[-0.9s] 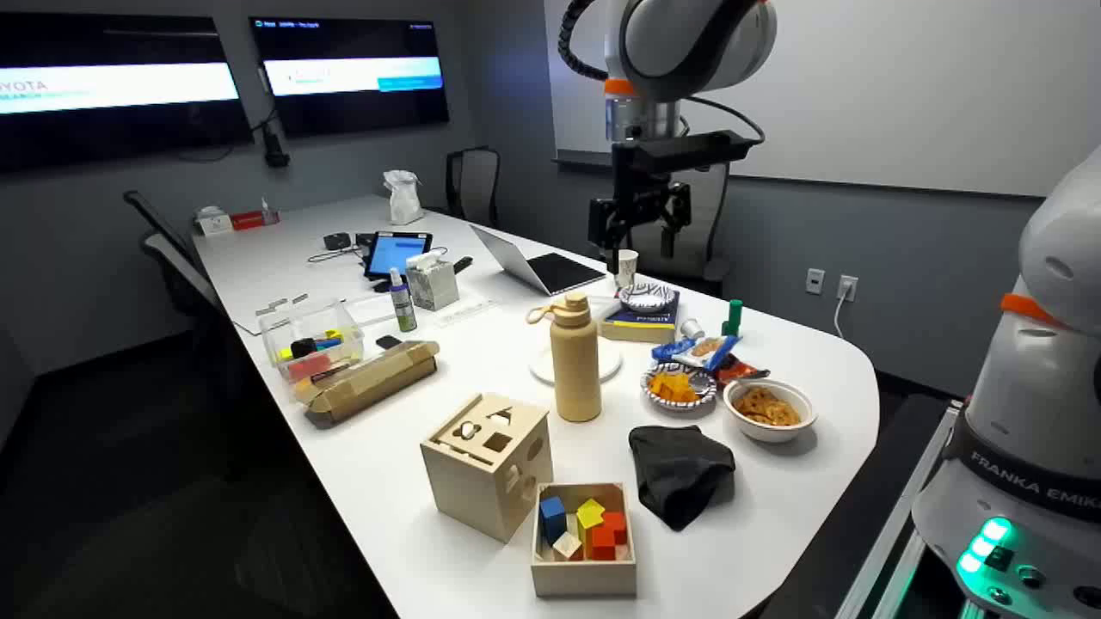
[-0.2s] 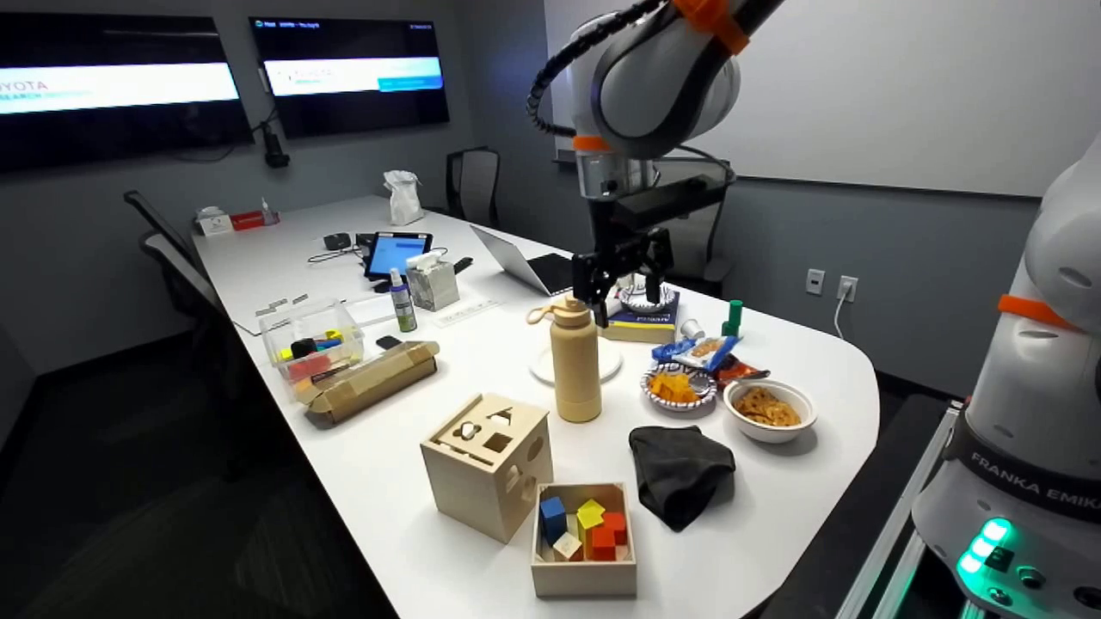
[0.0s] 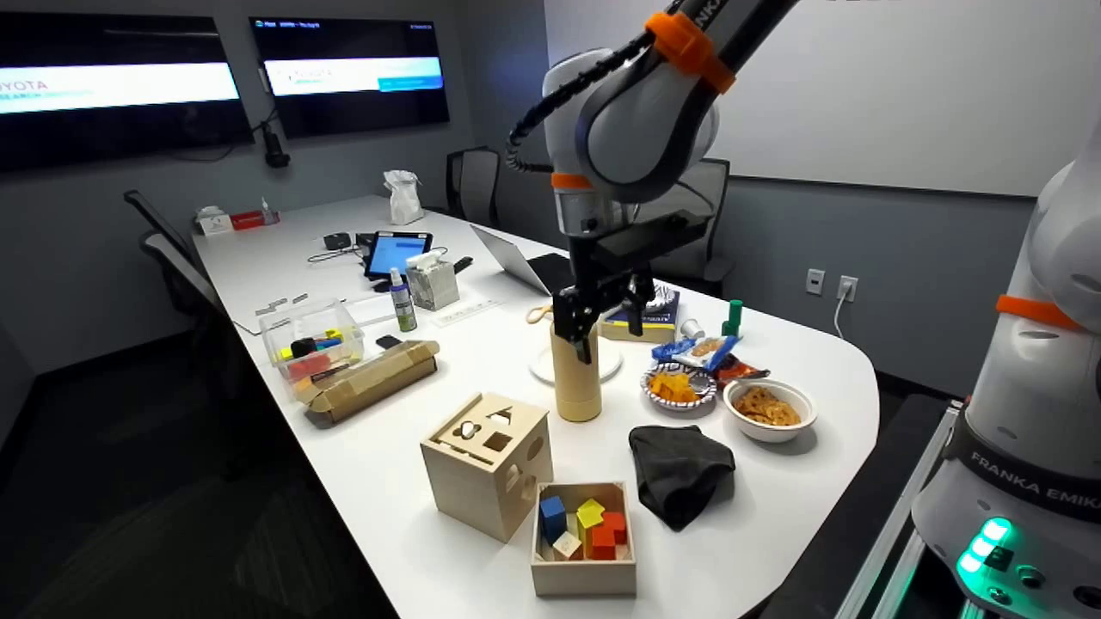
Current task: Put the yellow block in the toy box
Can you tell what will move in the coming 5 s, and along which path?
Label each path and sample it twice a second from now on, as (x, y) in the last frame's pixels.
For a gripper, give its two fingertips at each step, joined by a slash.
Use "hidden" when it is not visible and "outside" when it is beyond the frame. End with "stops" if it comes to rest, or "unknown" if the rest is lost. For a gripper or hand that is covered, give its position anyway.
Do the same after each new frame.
yellow block: (590, 523) (590, 523) (590, 523) (590, 523) (590, 523) (590, 523) (590, 523) (588, 524) (588, 522) (588, 497) (567, 436)
gripper: (635, 334)/(589, 359) (603, 406)/(558, 433) (598, 474)/(551, 502) (604, 507)/(552, 531) (613, 519)/(561, 543) (614, 519)/(562, 544) (614, 519)/(563, 544) (603, 526)/(573, 541) (595, 526)/(577, 536) (598, 498)/(580, 509) (581, 427)/(568, 442)

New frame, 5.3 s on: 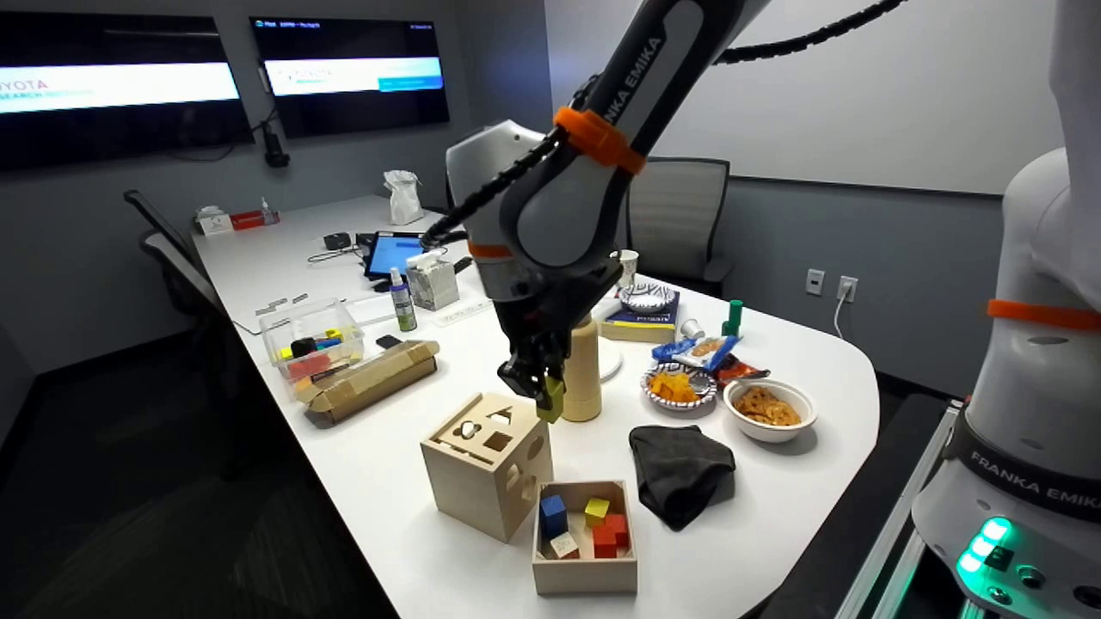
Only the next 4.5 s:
yellow block: (550, 399) (529, 397) (507, 396) (501, 408) (498, 420) (497, 425) stops
gripper: (558, 391)/(547, 405) (525, 368)/(517, 382) (513, 381)/(505, 395) (508, 398)/(498, 412) (507, 412)/(493, 425) (507, 415)/(492, 427) (509, 415)/(494, 427) (504, 416)/(489, 428) (503, 417)/(487, 429) (513, 425)/(498, 437)

